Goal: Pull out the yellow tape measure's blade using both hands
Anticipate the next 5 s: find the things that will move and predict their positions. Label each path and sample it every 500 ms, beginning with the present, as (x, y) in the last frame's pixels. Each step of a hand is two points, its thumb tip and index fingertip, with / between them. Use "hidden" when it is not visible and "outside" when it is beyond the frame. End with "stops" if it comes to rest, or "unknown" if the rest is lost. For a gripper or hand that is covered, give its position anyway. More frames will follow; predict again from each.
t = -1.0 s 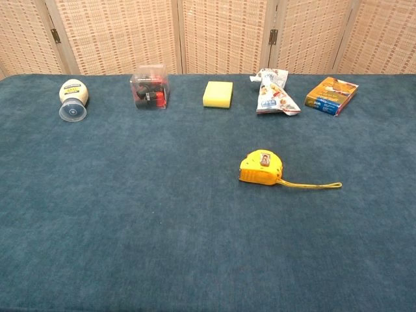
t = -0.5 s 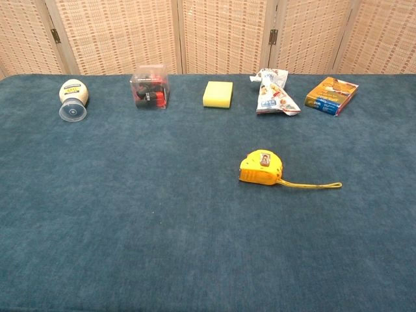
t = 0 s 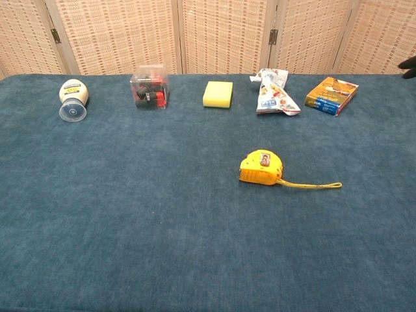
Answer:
yellow tape measure: (262, 168) (262, 168) (262, 168) (261, 166) (261, 165) (255, 162) (241, 144) (214, 120) (174, 122) (160, 121) (147, 122)
left robot hand: outside outside outside outside outside outside outside (44, 109)/(59, 44) (91, 115)/(95, 62) (119, 119)/(119, 67) (127, 122)/(124, 73)
right robot hand: (415, 133)/(399, 66) (325, 157)/(295, 90) (282, 172)/(256, 113) (269, 176)/(246, 125) (267, 179)/(248, 145) (261, 177)/(246, 146) (246, 160)/(233, 127) (220, 137)/(209, 102) (179, 138)/(173, 104) (164, 137)/(161, 104) (149, 137)/(148, 104)

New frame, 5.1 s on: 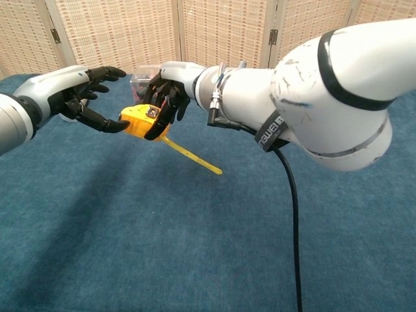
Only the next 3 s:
yellow tape measure: (144, 122) (146, 122) (147, 121) (149, 119) (154, 113) (162, 109) (206, 102)
left robot hand: (129, 123)/(125, 74) (126, 121)/(122, 73) (120, 117)/(116, 73) (107, 109)/(108, 76) (100, 102)/(106, 96) (94, 96)/(98, 89) (61, 85)/(66, 79)
right robot hand: (146, 137)/(146, 105) (147, 136)/(146, 104) (149, 136)/(149, 104) (154, 134)/(153, 101) (159, 129)/(158, 97) (169, 124)/(166, 93) (226, 119)/(217, 87)

